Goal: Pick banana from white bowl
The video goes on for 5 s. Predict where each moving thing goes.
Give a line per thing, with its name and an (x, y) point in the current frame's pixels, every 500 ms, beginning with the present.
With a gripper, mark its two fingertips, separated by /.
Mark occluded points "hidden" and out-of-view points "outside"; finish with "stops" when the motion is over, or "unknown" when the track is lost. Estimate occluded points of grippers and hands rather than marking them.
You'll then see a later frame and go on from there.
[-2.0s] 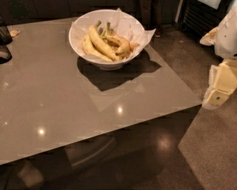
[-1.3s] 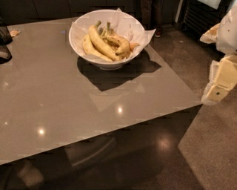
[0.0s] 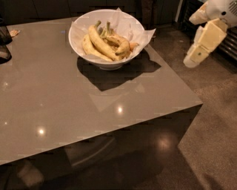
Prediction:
robot gripper: (188, 65)/(190, 20) (175, 50)/(181, 15) (163, 41)/(171, 11) (152, 35)/(161, 7) (141, 29)/(151, 3) (133, 28)/(145, 2) (128, 27)/(141, 1) (125, 29)/(138, 7) (123, 33)/(136, 16) (121, 36)/(134, 21) (119, 39)/(131, 27)

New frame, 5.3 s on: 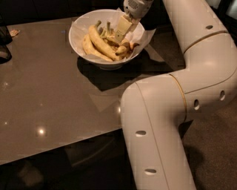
robot gripper: (118, 41)/(130, 30) (117, 45)/(130, 34) (117, 46)/(129, 36) (115, 49)/(128, 38) (115, 50)/(128, 39) stops

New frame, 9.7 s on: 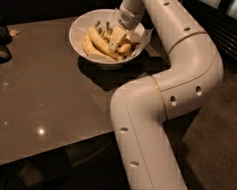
robot gripper: (111, 51)/(128, 38) (111, 51)/(128, 38) (112, 51)/(128, 38) (112, 51)/(128, 39) (112, 51)/(127, 39) (113, 48)/(125, 38) (115, 39)/(121, 35) (115, 37)/(119, 34) (115, 37)/(119, 34) (116, 28)/(119, 27) (116, 26)/(118, 24)

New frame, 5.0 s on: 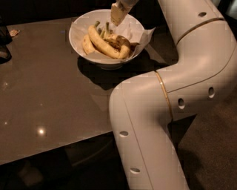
robot gripper: (116, 26)/(118, 24) (115, 26)/(120, 23) (109, 30)/(124, 19) (103, 30)/(133, 8) (104, 31)/(132, 10) (105, 31)/(131, 13) (106, 32)/(131, 14) (107, 34)/(129, 18) (108, 35)/(127, 21) (109, 36)/(125, 25) (109, 39)/(124, 29)

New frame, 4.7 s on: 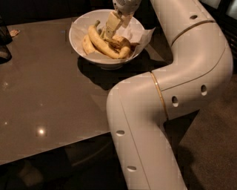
spotted curved banana: (120, 44) (120, 44) (120, 44) (120, 44) (120, 44) (121, 44) (121, 44) (121, 43) (121, 41) (121, 39) (124, 39)
robot gripper: (109, 37)/(124, 27) (109, 40)/(124, 29) (111, 40)/(125, 32) (114, 41)/(127, 34) (115, 42)/(128, 35) (116, 45)/(128, 38) (117, 46)/(128, 39) (117, 46)/(127, 39) (117, 44)/(127, 37) (117, 42)/(126, 35) (120, 40)/(129, 34)

